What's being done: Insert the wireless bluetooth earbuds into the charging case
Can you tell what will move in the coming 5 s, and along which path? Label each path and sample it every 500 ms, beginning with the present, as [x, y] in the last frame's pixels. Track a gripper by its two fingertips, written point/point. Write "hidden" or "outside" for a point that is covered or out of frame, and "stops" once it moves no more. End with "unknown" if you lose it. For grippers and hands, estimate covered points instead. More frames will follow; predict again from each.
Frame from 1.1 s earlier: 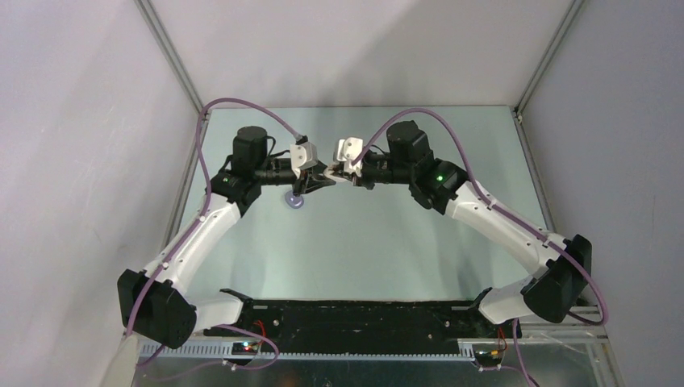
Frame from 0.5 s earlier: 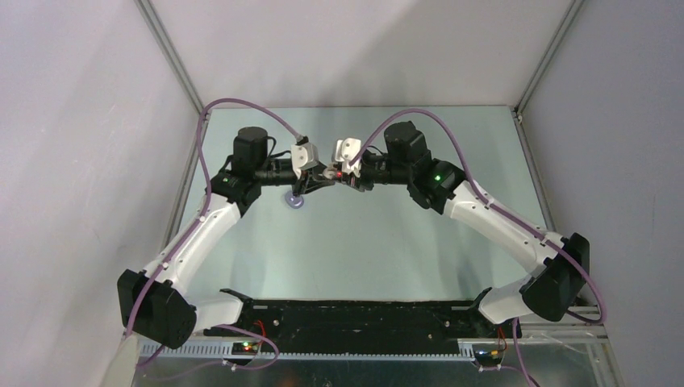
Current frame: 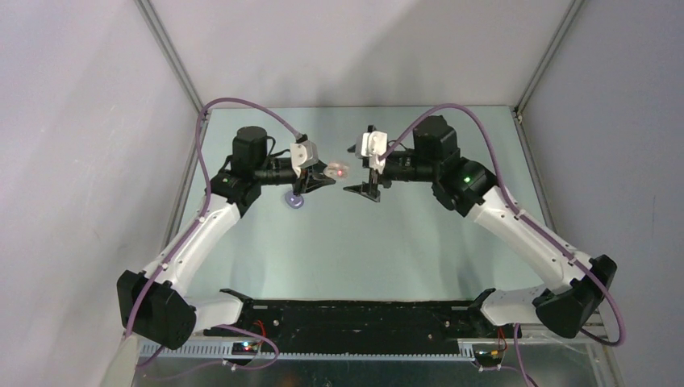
robot's left gripper: [335, 173]/[336, 180] [335, 168]/[337, 175] [339, 162]/[342, 167] [339, 172]/[340, 178] [337, 178]/[338, 185] stops
robot's right gripper: [343, 187]/[347, 152] [338, 197]/[340, 163] [346, 189]/[354, 156] [357, 182]/[365, 151] [346, 184]/[353, 156] [350, 167]/[360, 141] [358, 157]/[360, 147] [338, 181]/[337, 174] [334, 181]/[333, 173] stops

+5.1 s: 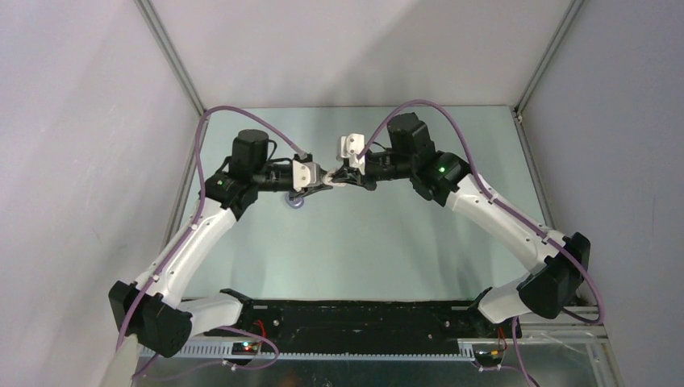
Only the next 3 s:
white earbud charging case: [333, 179] [332, 177] [336, 174] [337, 172] [343, 169] [347, 184] [344, 208]
robot's left gripper: [333, 178]/[334, 186] [332, 177]/[332, 185] [333, 175]/[334, 182] [334, 174]/[335, 181] [340, 166]/[342, 172] [343, 194]/[346, 195] [326, 196]/[346, 199]
robot's right gripper: [333, 177]/[333, 177] [329, 177]/[329, 177] [347, 183]/[349, 161] [340, 196]/[343, 165] [347, 194]/[353, 161] [387, 171]/[406, 150] [404, 171]/[429, 157]

